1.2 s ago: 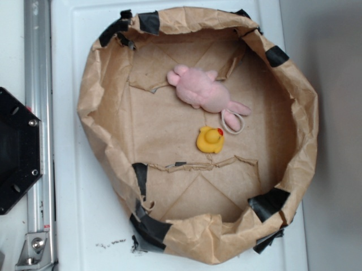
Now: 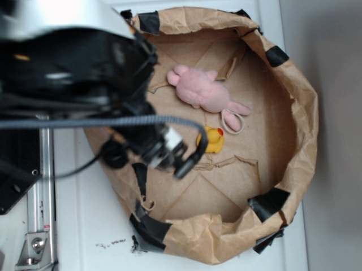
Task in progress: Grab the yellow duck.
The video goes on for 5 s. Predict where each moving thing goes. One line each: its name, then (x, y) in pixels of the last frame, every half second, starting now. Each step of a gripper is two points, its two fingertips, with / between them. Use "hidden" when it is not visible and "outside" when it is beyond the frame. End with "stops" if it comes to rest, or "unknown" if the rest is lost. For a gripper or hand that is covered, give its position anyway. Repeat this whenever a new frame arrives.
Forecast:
black robot gripper: (169, 150)/(141, 65) (188, 140)/(173, 71) (202, 136)/(189, 76) (212, 134)/(199, 82) (215, 141)/(204, 90) (215, 142)/(202, 90) (215, 141)/(202, 88) (221, 143)/(209, 92) (215, 146)/(204, 97) (214, 148)/(205, 99) (229, 151)/(221, 100)

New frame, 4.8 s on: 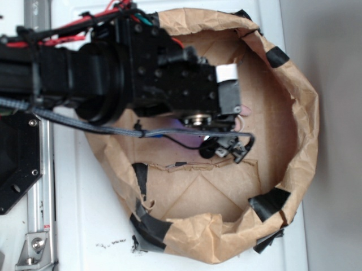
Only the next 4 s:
yellow rubber duck: hidden (219, 141) (219, 139) (220, 137) (219, 137) (219, 137) (218, 135) (218, 131) (217, 129)
black robot gripper: (225, 147)/(217, 97) (234, 158)/(226, 106) (226, 153)/(216, 101) (215, 144)/(204, 94) (225, 138)/(212, 84) (232, 137)/(221, 83) (242, 143)/(233, 92) (252, 151)/(246, 102) (256, 154)/(251, 107)

